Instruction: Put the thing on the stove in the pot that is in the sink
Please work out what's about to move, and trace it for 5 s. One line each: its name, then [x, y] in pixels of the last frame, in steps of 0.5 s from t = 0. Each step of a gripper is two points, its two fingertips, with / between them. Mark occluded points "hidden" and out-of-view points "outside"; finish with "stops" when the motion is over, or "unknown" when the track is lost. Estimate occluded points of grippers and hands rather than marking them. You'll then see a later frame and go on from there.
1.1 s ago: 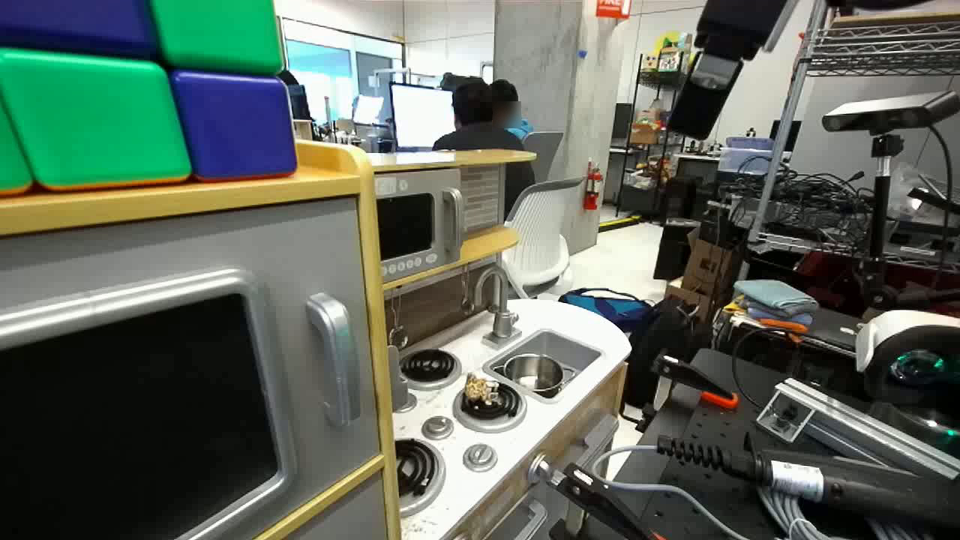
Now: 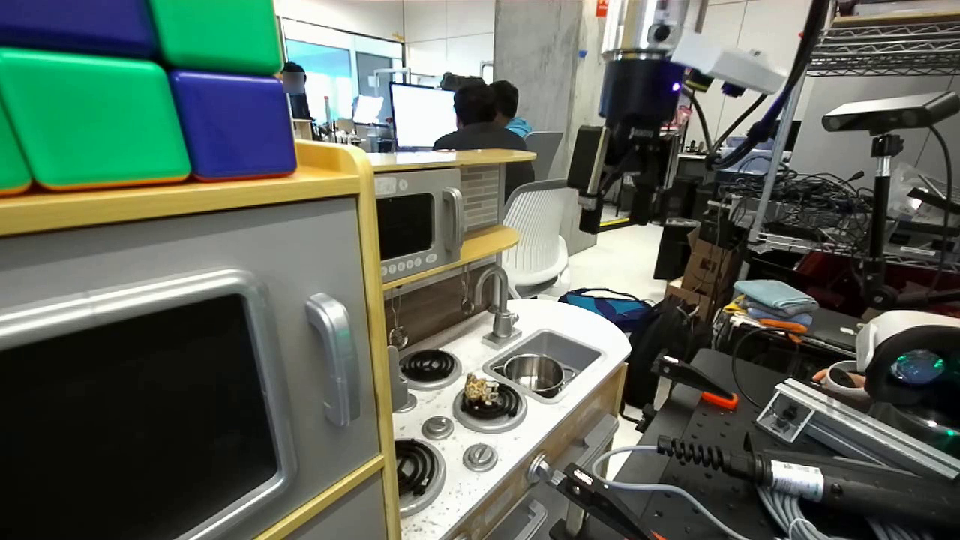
small spotted plush toy: [482, 390] [482, 390] [482, 390] [482, 390] [482, 390] [482, 390] [482, 387] [480, 381] [494, 380] [510, 381] [525, 381]
gripper: [636, 224]/[591, 232] [569, 263]/[519, 269] [533, 277]/[484, 283] [543, 311]/[494, 320] [544, 368]/[498, 382] [522, 374]/[477, 387] [511, 381]/[470, 391] [491, 385]/[474, 388] [505, 365]/[497, 365] [539, 339]/[525, 338] [527, 331]/[491, 323]

